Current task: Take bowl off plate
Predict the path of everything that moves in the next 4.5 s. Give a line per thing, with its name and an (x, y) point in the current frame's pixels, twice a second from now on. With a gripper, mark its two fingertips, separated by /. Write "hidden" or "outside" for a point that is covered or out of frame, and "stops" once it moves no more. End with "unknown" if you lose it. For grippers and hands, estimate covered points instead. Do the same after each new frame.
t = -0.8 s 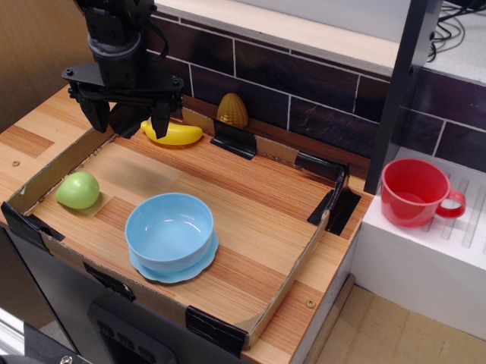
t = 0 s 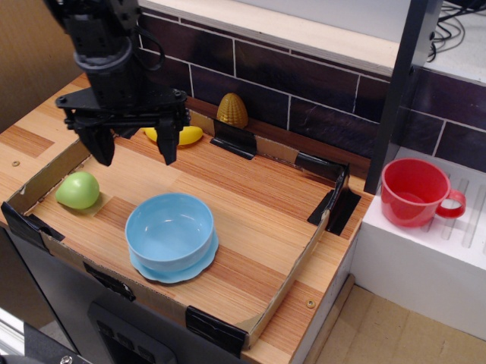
light blue bowl: (169, 232) (169, 232) (169, 232) (172, 229) (182, 213) (213, 196) (257, 179) (262, 180) (266, 181) (267, 182)
light blue scalloped plate: (174, 246) (174, 246) (174, 246) (175, 247) (182, 252) stops
black robot gripper: (106, 165)/(169, 164) (111, 197)/(165, 195) (116, 228)/(161, 227) (122, 250)/(157, 249) (134, 232)/(154, 230) (167, 215)/(182, 211) (215, 199)/(229, 192) (209, 193)/(243, 184) (204, 186)/(257, 176) (172, 168)/(241, 158)

